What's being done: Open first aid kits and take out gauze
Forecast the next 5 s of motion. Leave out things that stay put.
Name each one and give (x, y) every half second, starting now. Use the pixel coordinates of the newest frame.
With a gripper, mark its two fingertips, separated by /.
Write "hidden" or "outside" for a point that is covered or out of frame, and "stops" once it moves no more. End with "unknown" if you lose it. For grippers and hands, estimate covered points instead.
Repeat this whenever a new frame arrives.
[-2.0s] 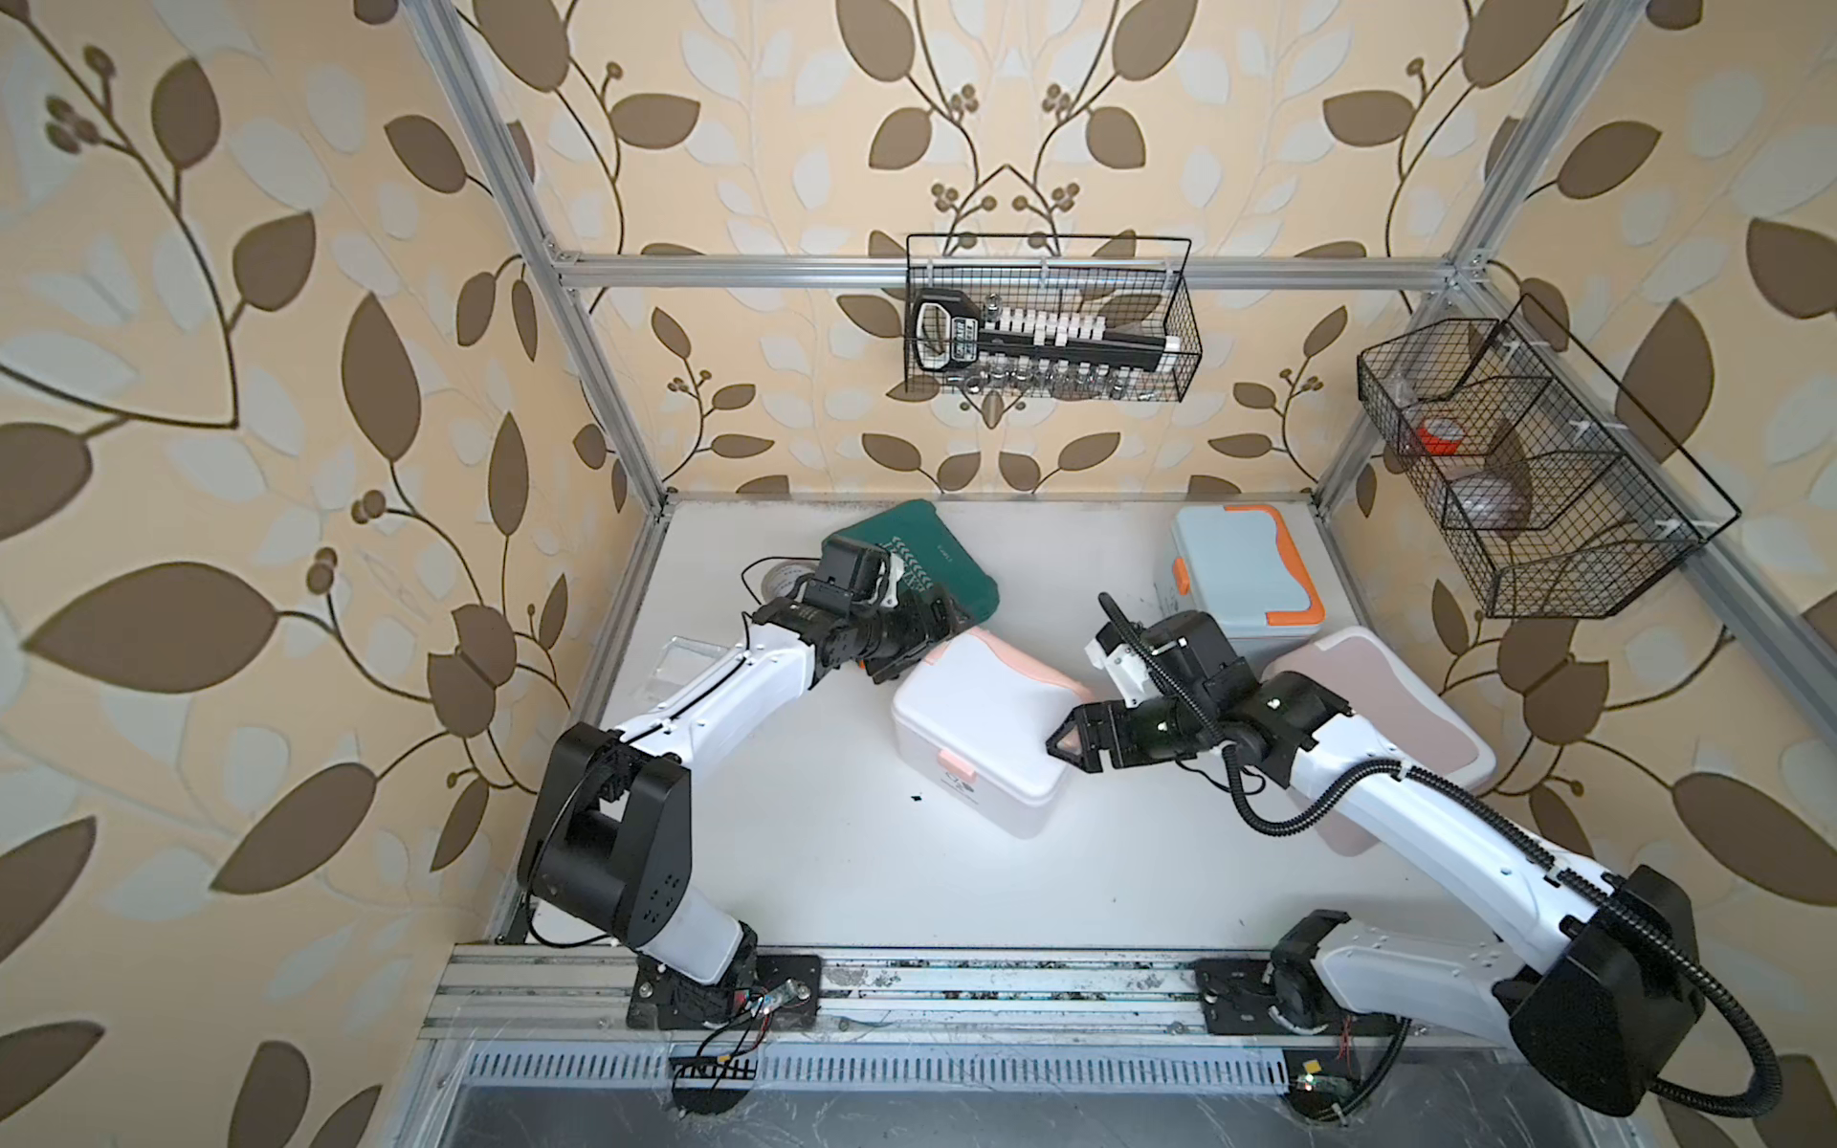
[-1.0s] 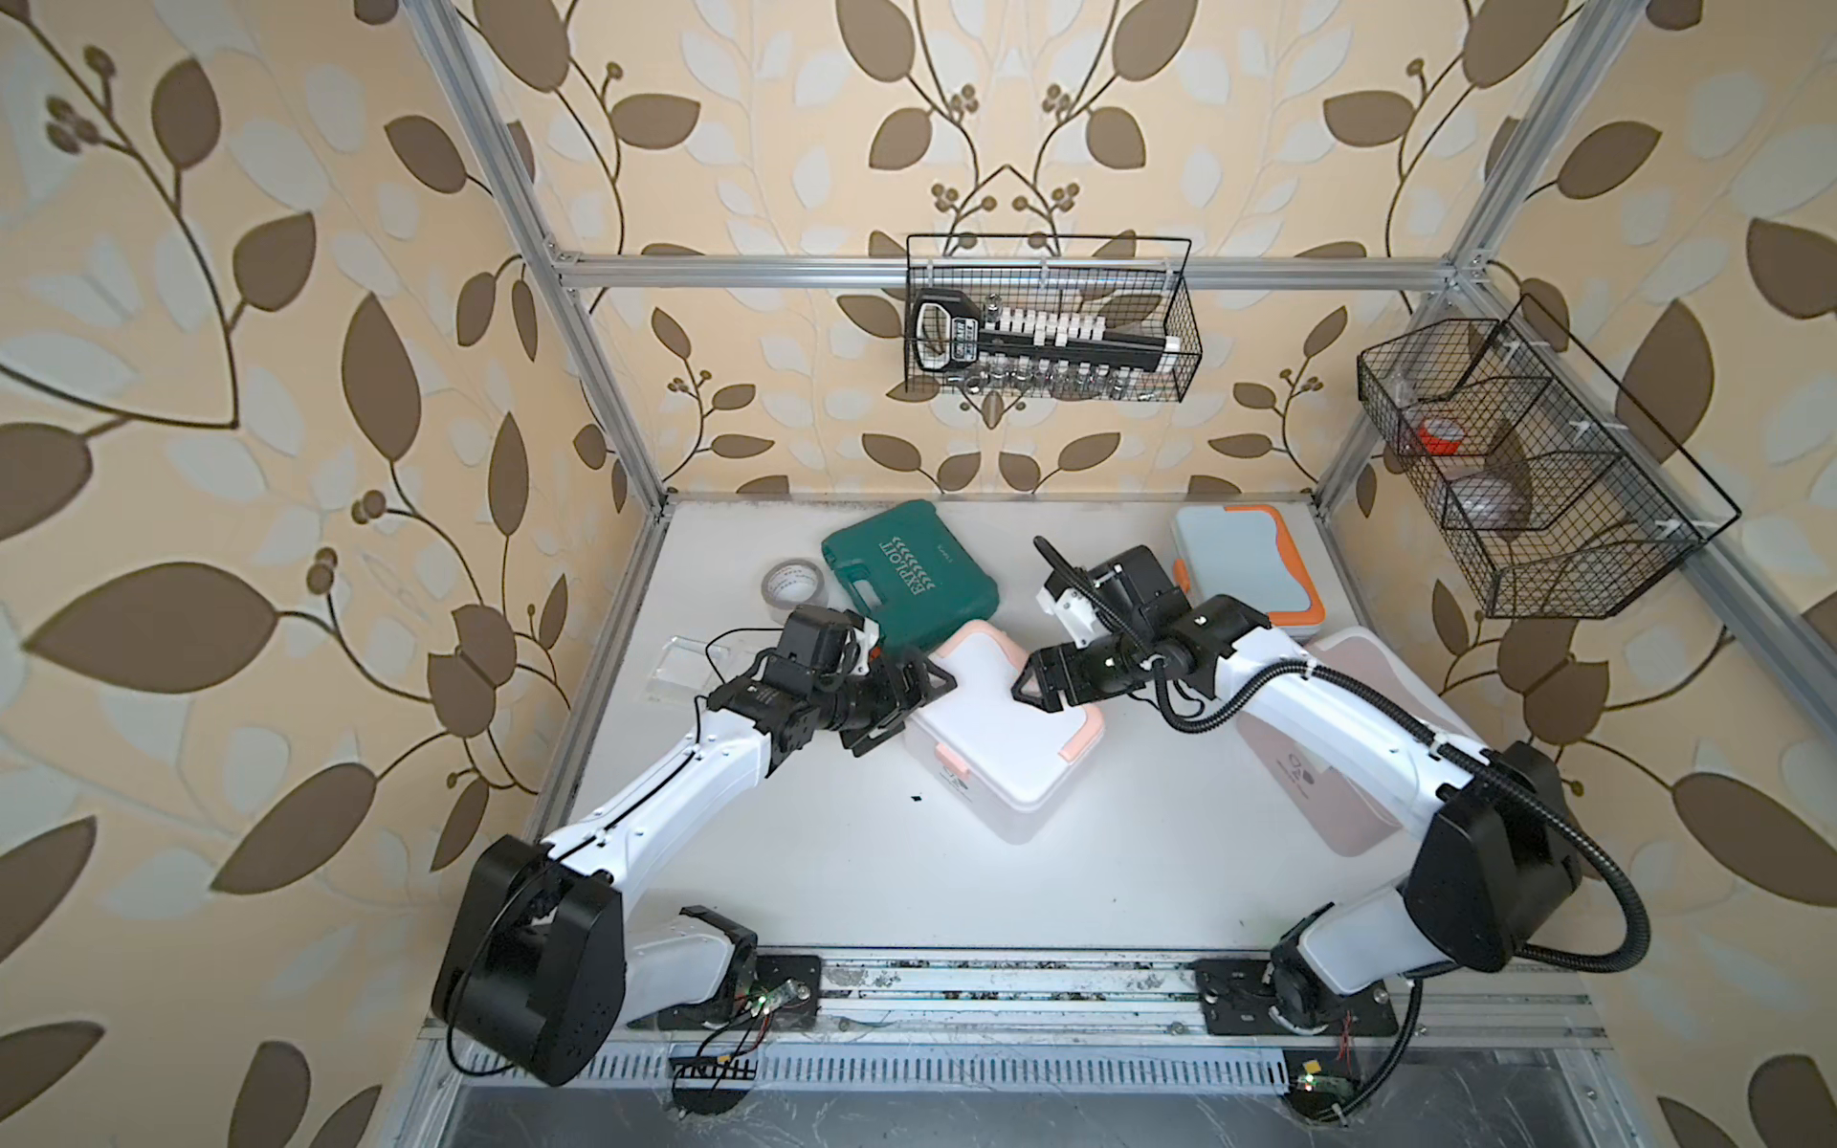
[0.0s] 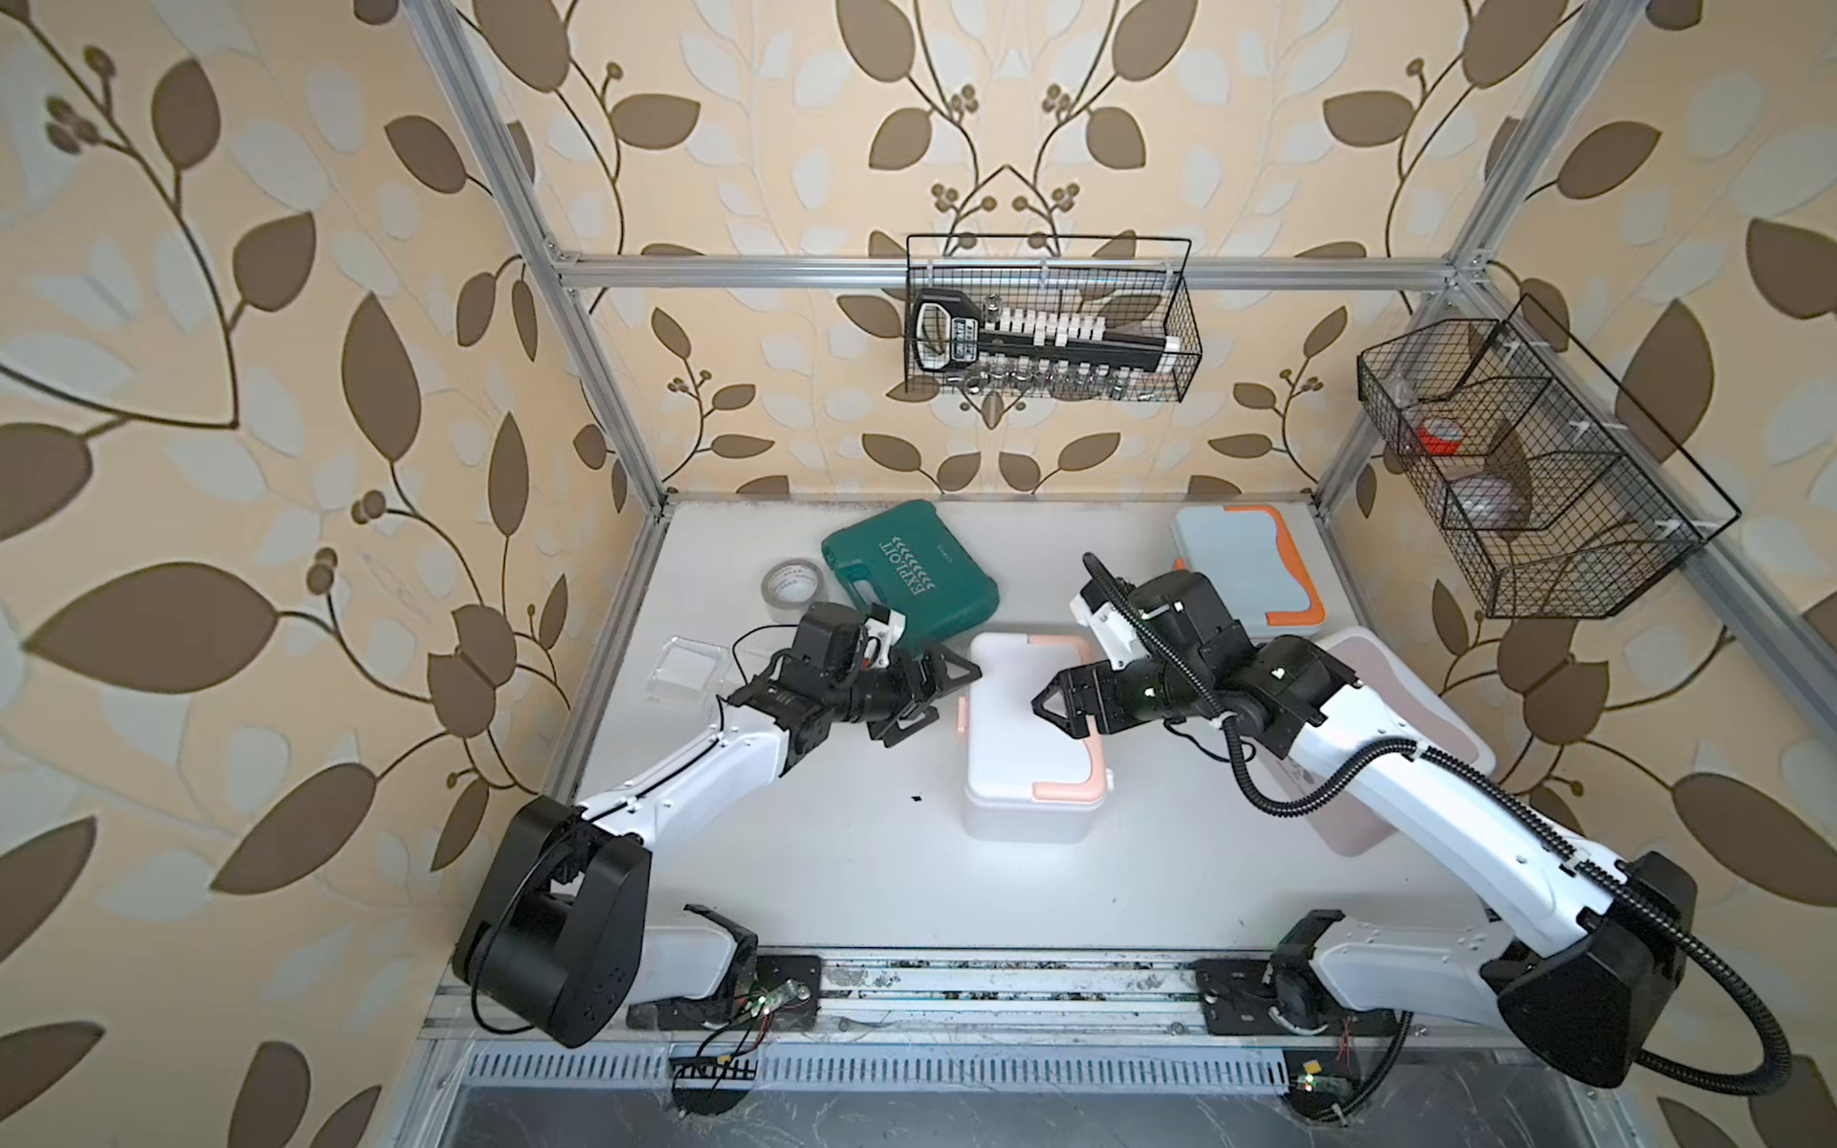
white and pink first aid kit: (1033, 732) (1061, 739) (1068, 740) stops
robot's left gripper: (940, 712)/(980, 673) (992, 755)/(1039, 723) (949, 736)/(1004, 713) (952, 722)/(985, 682) (999, 731)/(1019, 695) (1003, 734)/(1013, 706) (1001, 740)/(1011, 712) (991, 735)/(1001, 709) (945, 730)/(983, 703) (951, 764)/(1018, 754) (959, 753)/(1029, 746)
robot's right gripper: (1035, 706)/(1089, 693) (1031, 706)/(1088, 693) (1017, 711)/(1073, 693) (1019, 717)/(1050, 704) (1026, 720)/(1049, 711) (1025, 723)/(1049, 716) (1020, 720)/(1042, 713) (1017, 719)/(1040, 712) (1036, 720)/(1090, 705) (1061, 719)/(1123, 706) (1059, 713)/(1120, 701)

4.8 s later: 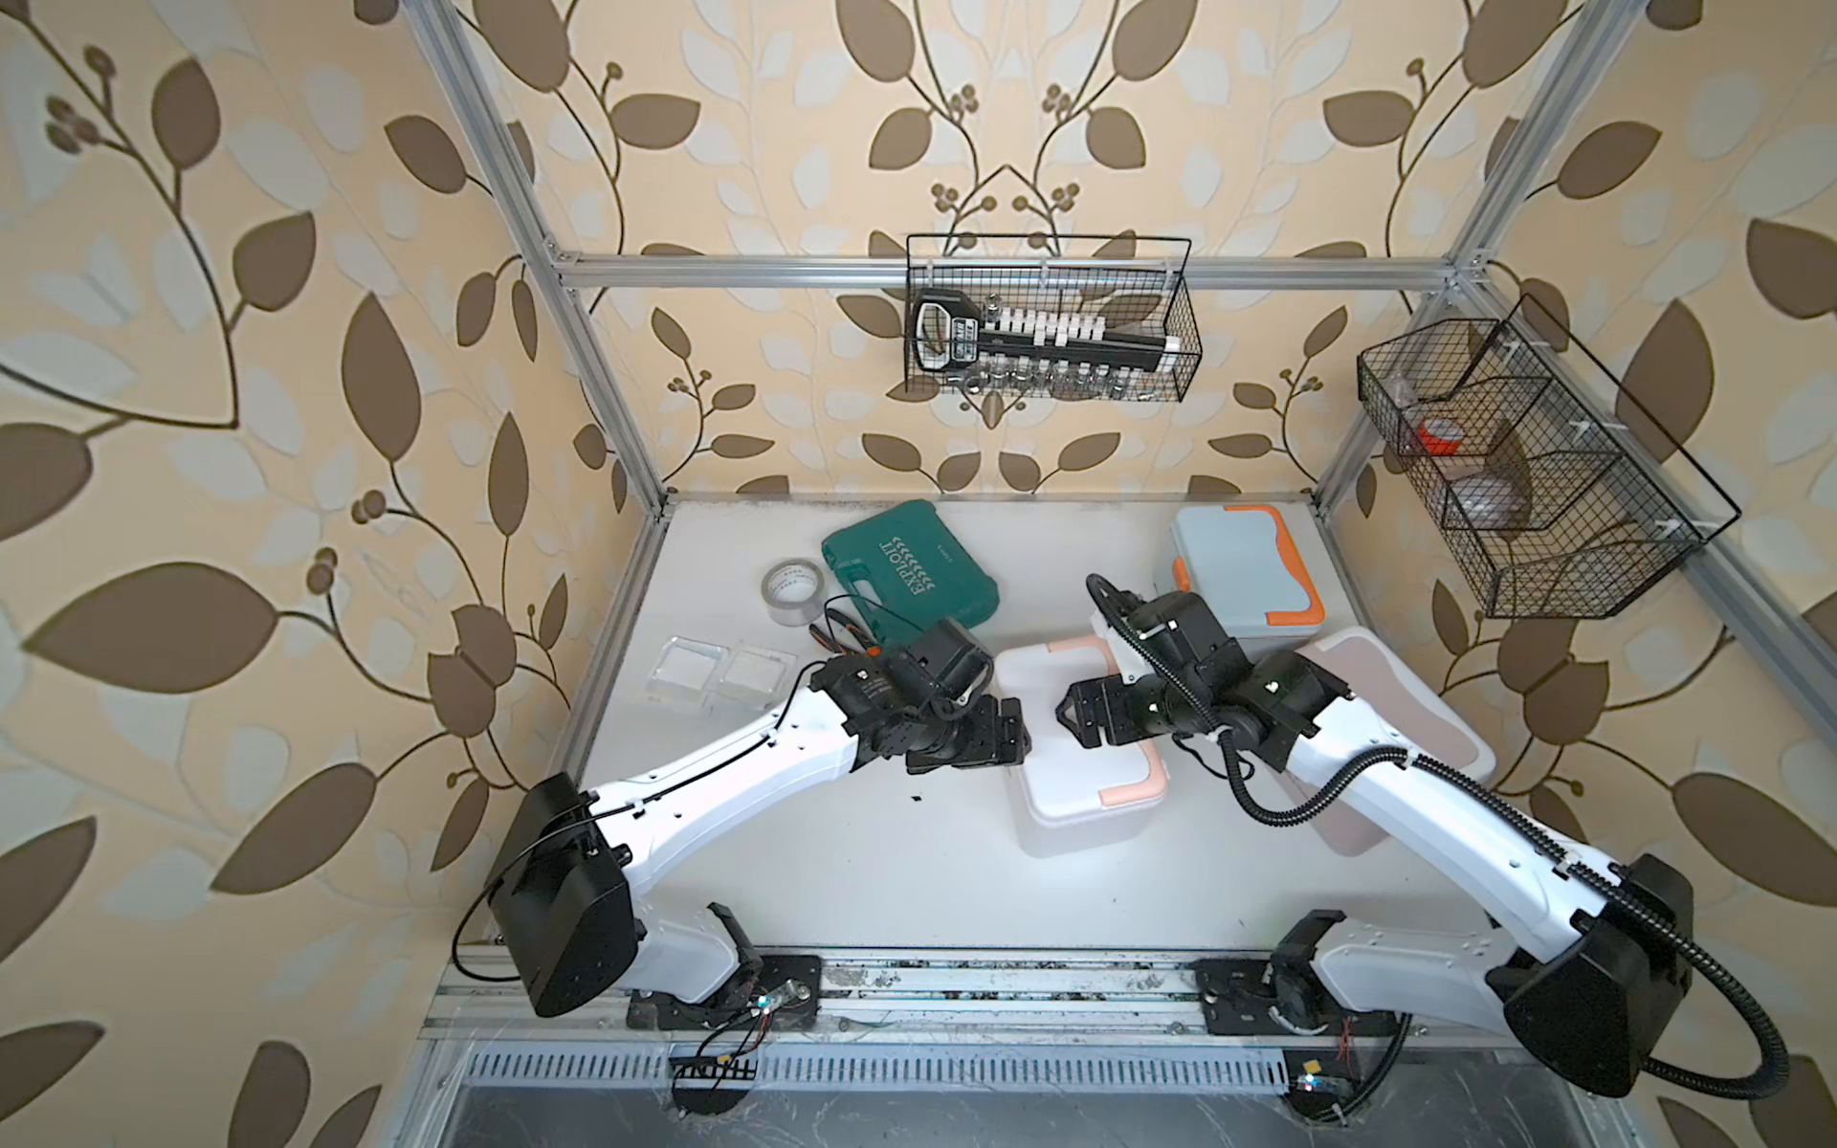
white and pink first aid kit: (1076, 743) (1076, 743) (1076, 743) (1076, 743) (1075, 743) (1060, 742) (1033, 738) (1020, 737) (1031, 739) (1051, 736) (1061, 735)
robot's left gripper: (959, 754)/(1028, 746) (945, 752)/(1014, 745) (911, 771)/(979, 760) (986, 750)/(1043, 727) (1003, 737)/(1047, 712) (999, 733)/(1046, 705) (979, 705)/(1019, 668) (990, 692)/(1030, 656) (1101, 665)/(1157, 641) (1144, 690)/(1211, 675) (1131, 700)/(1203, 693)
robot's right gripper: (1059, 714)/(1121, 702) (1058, 712)/(1119, 699) (1059, 714)/(1119, 701) (1094, 695)/(1149, 691) (1098, 715)/(1137, 715) (1092, 714)/(1131, 714) (1052, 730)/(1087, 731) (1065, 697)/(1115, 697) (1161, 639)/(1210, 656) (1183, 626)/(1221, 650) (1185, 642)/(1228, 668)

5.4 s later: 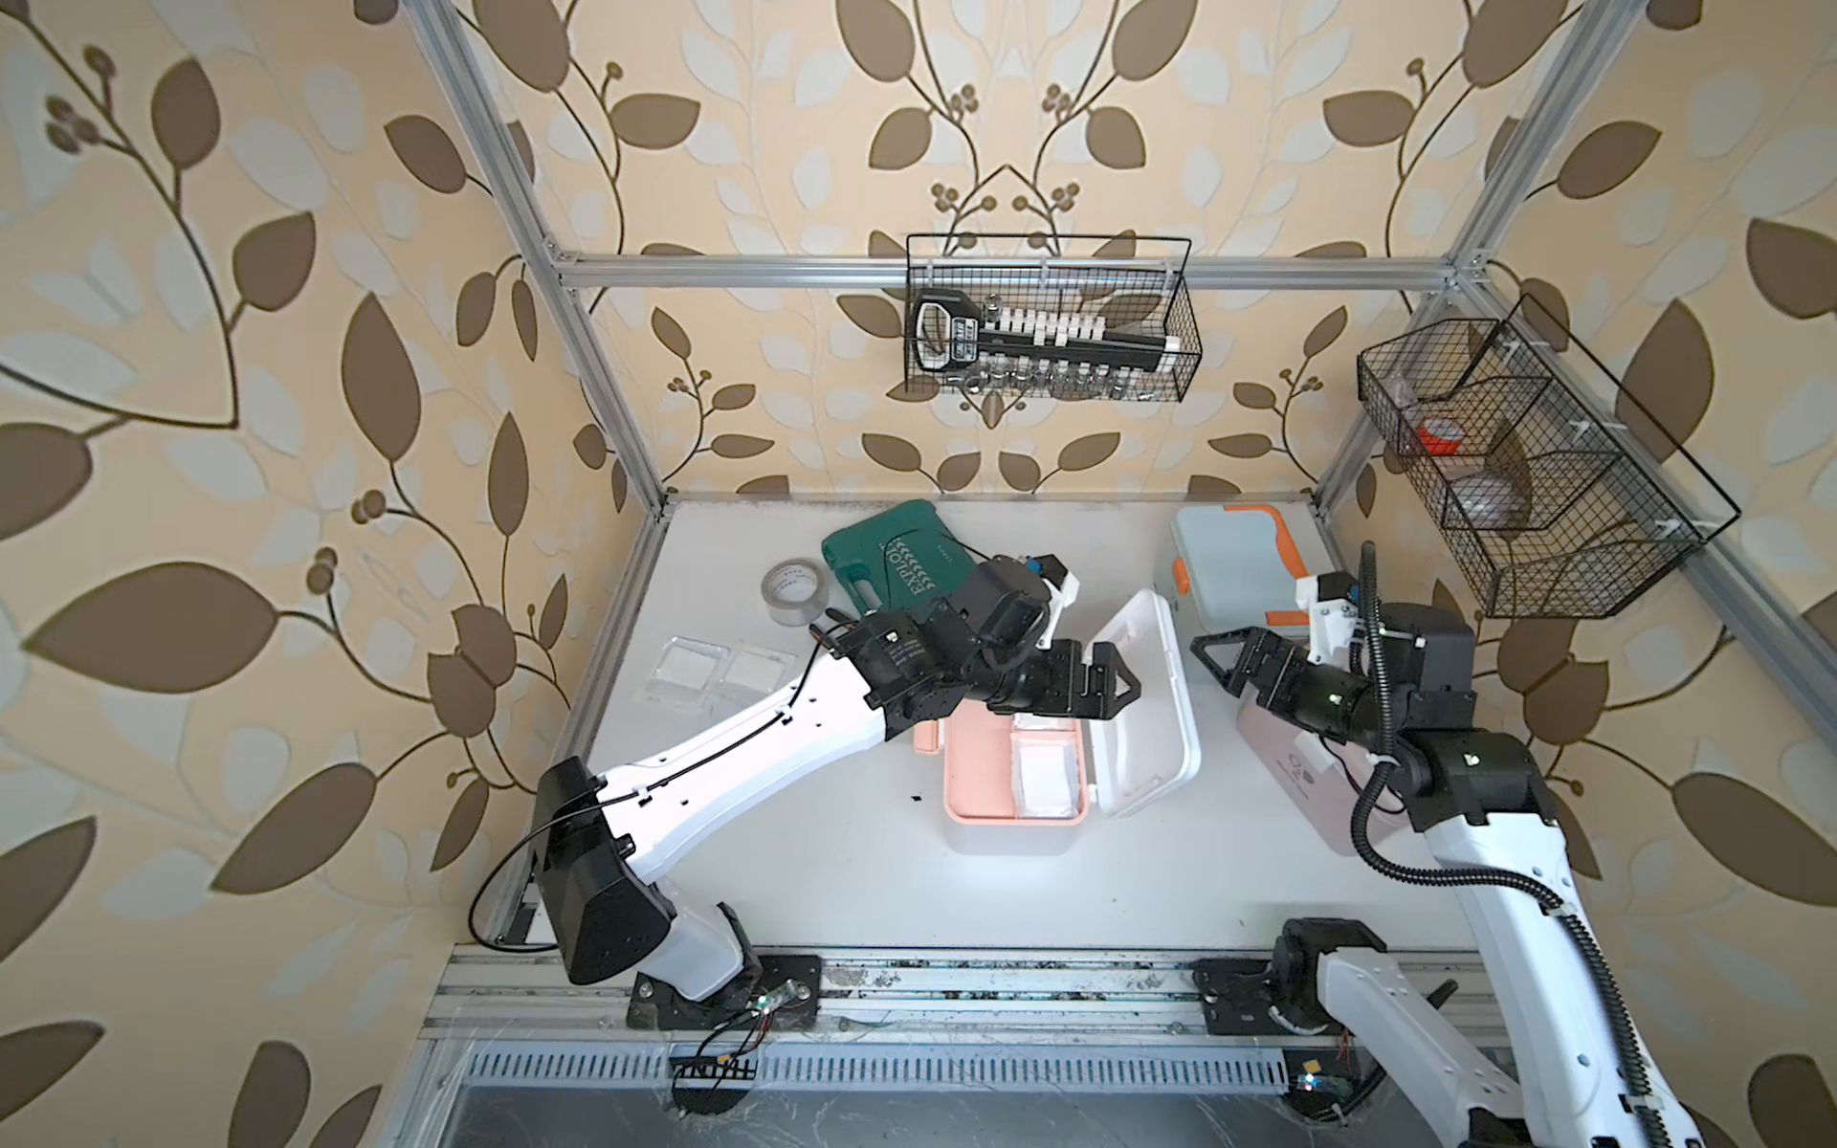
robot's left gripper: (1059, 687)/(1135, 688) (976, 686)/(1037, 684) (994, 682)/(1048, 682) (991, 672)/(1040, 677) (1000, 687)/(1028, 691) (1011, 703)/(1017, 704) (1018, 682)/(1021, 683) (1018, 687)/(1020, 687) (1011, 701)/(1013, 701) (997, 704)/(1026, 709) (1008, 701)/(1028, 706)
robot's right gripper: (1195, 644)/(1244, 671) (1190, 635)/(1234, 662) (1199, 619)/(1256, 644) (1072, 701)/(1136, 696) stops

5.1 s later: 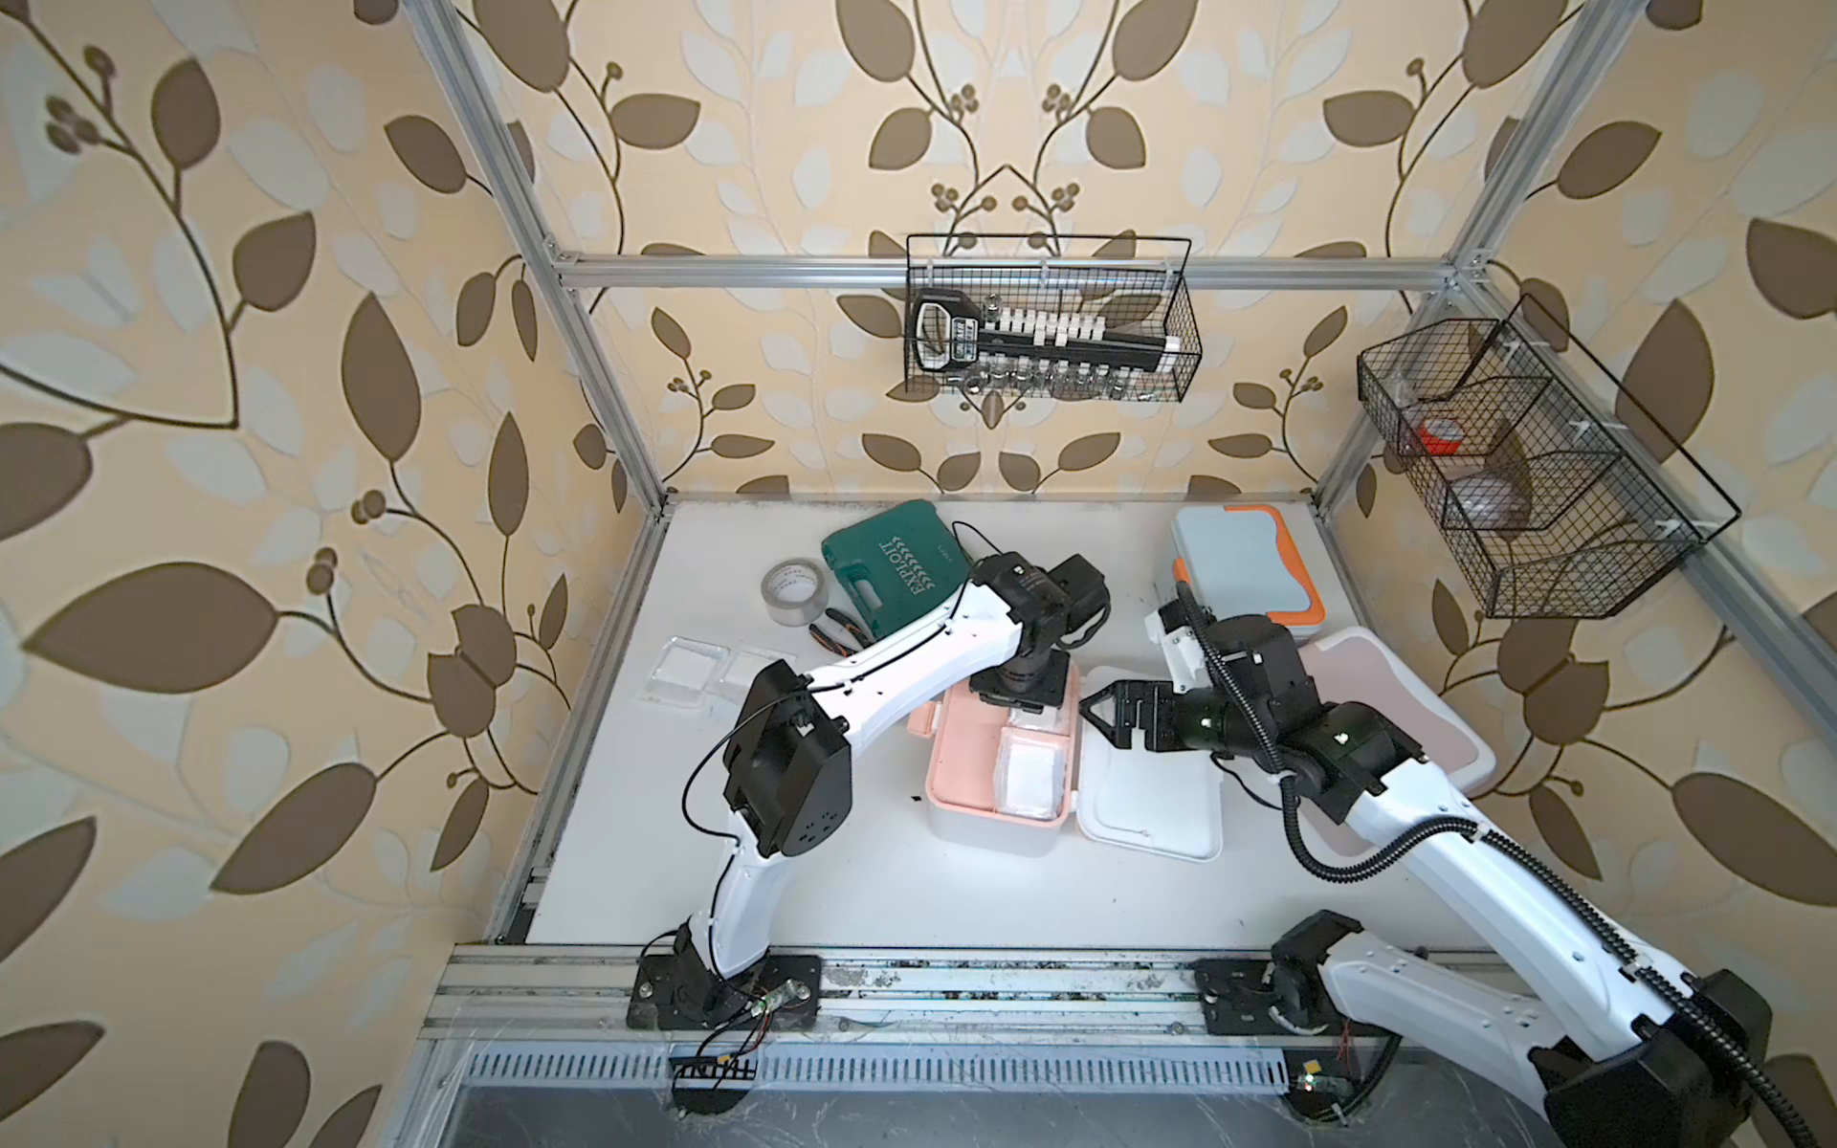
white gauze packet: (1039, 700) (1039, 700) (1039, 697) (1040, 691) (1020, 676) (964, 659) (864, 651) (788, 675) (726, 705) (663, 735) (663, 741)
robot's left gripper: (1009, 702)/(1026, 705) (1012, 698)/(1018, 699) (1015, 695)/(1017, 696) (1020, 683)/(1023, 683) (1031, 674)/(1033, 675) (942, 658)/(944, 657) (839, 662)/(841, 660) (711, 704)/(713, 702) (614, 749)/(615, 746) (626, 756)/(628, 754) (635, 759)/(636, 757)
robot's right gripper: (1082, 707)/(1141, 707) (1082, 707)/(1141, 708) (1082, 709)/(1140, 709) (1081, 710)/(1139, 710) (1079, 713)/(1134, 711) (1042, 724)/(1090, 714) (967, 747)/(1019, 724) (951, 757)/(1005, 732) stops

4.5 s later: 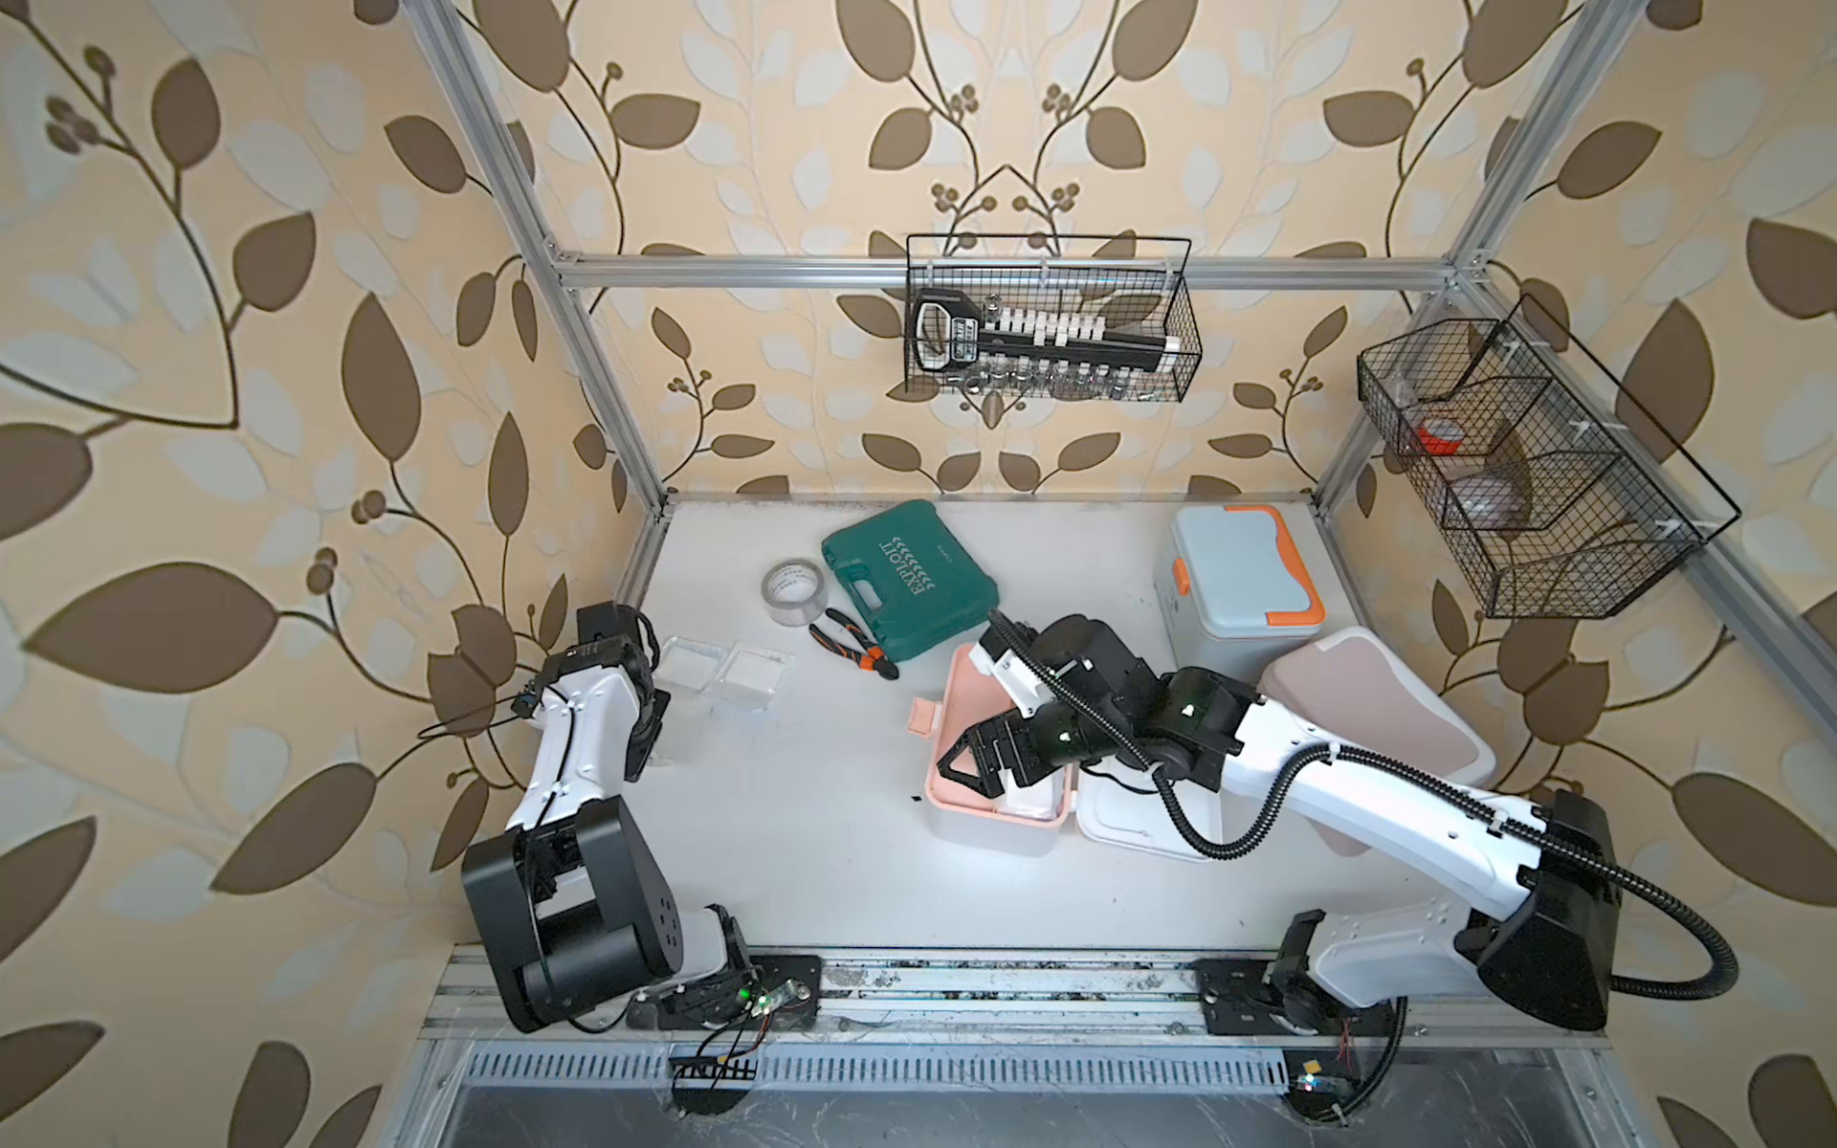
robot's left gripper: (626, 756)/(628, 754) (635, 759)/(636, 757) (635, 777)/(647, 752) (621, 754)/(659, 677) (742, 694)/(796, 634) (890, 696)/(965, 676) (946, 715)/(1026, 726) (978, 746)/(1014, 751) (1003, 758)/(1006, 758) (1008, 754)/(1011, 754) (1007, 719)/(1010, 719)
robot's right gripper: (941, 768)/(997, 741) (941, 768)/(997, 741) (941, 769)/(997, 742) (938, 767)/(994, 740) (945, 734)/(1001, 710) (1040, 651)/(1092, 653) (1104, 661)/(1165, 673) (1089, 692)/(1141, 694) (1080, 697)/(1125, 695) (1067, 709)/(1111, 706) (1065, 713)/(1108, 706)

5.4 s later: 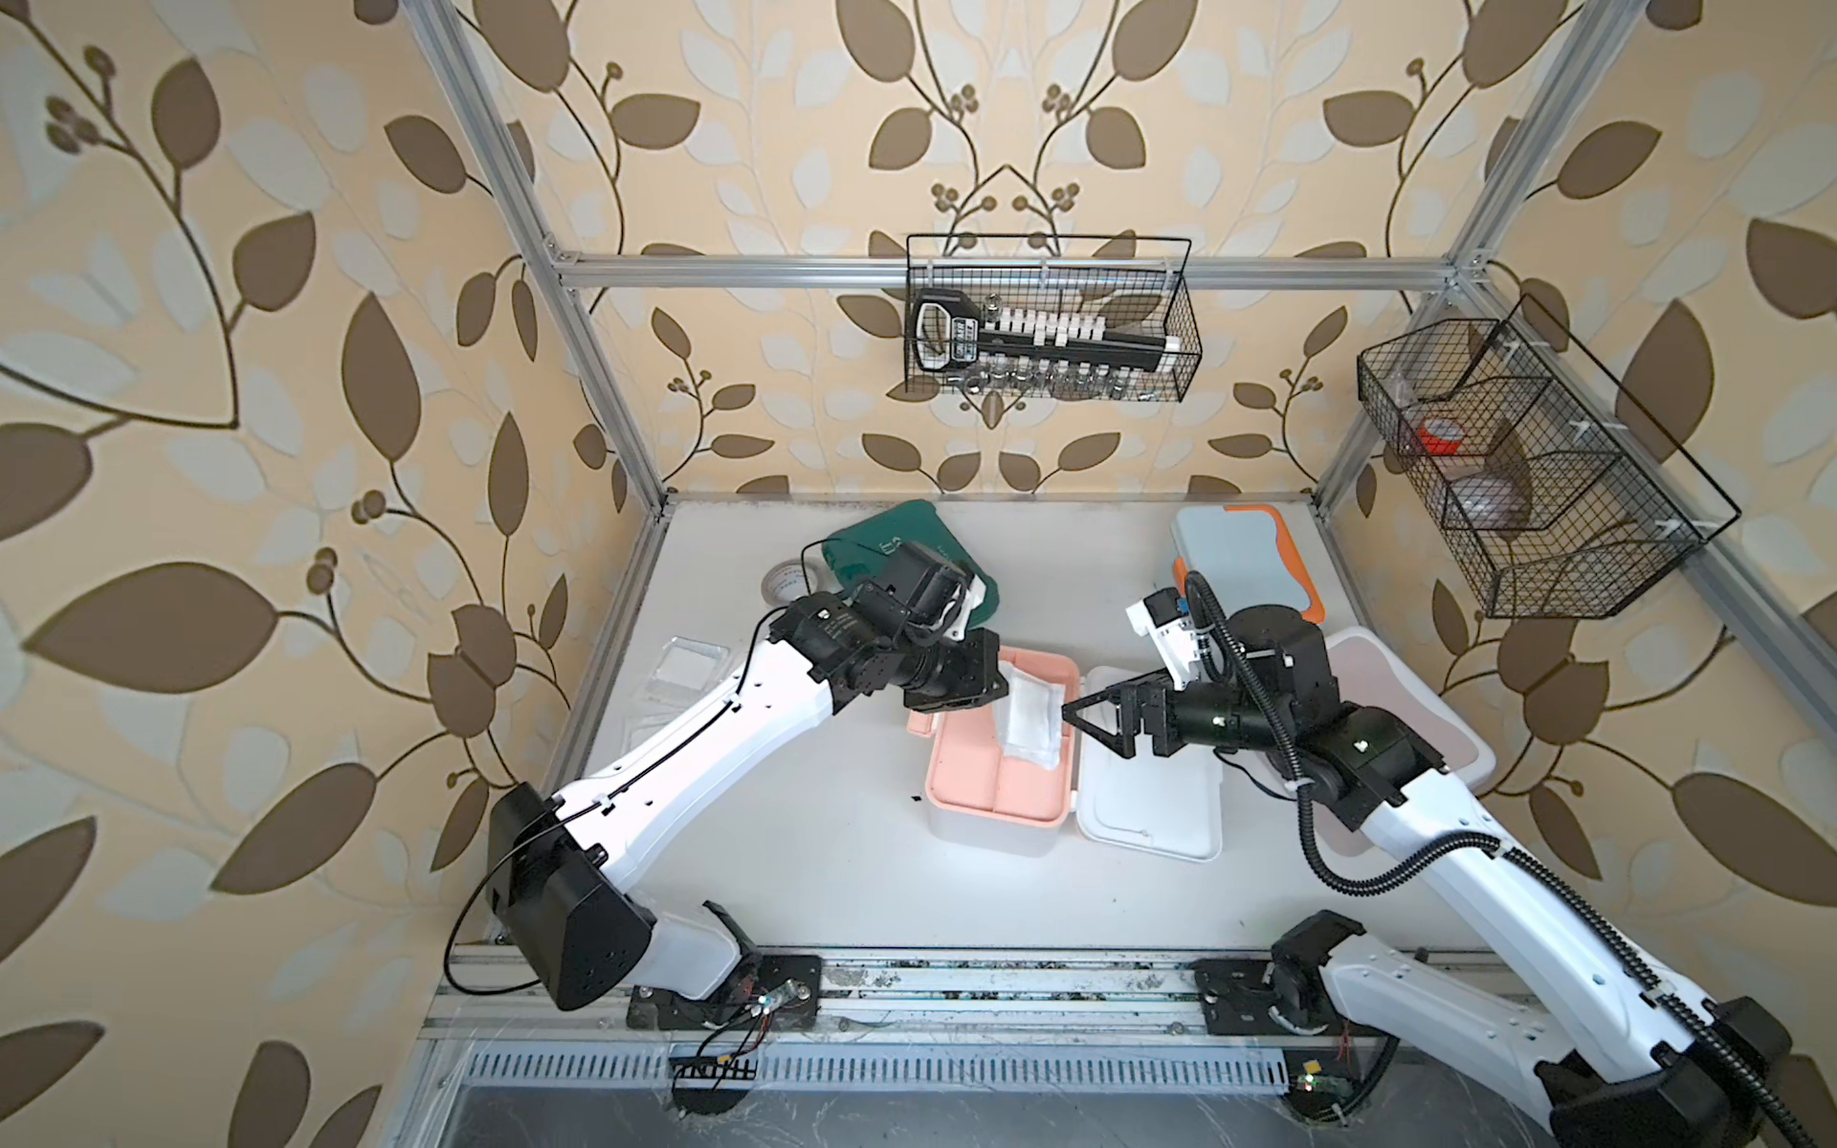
white gauze packet: (1030, 715) (970, 677) (913, 666) (845, 691) (776, 730) (745, 735) (740, 739) (740, 743) (740, 743) hidden hidden
robot's left gripper: (1003, 689)/(1005, 688) (942, 655)/(944, 654) (887, 645)/(889, 644) (816, 677)/(818, 675) (739, 729)/(741, 727) (705, 735)/(706, 733) (709, 747)/(710, 745) (703, 779)/(728, 727) (757, 722)/(819, 667) (846, 720)/(913, 691) (901, 738)/(965, 718)
robot's right gripper: (1065, 711)/(1104, 696) (1040, 714)/(1074, 691) (996, 739)/(1029, 708) (982, 741)/(1025, 710) (985, 733)/(1034, 710) (986, 734)/(1037, 713) (989, 734)/(1040, 713) (992, 731)/(1043, 711) (983, 710)/(1044, 698) (976, 687)/(1037, 684) (966, 673)/(1028, 671)

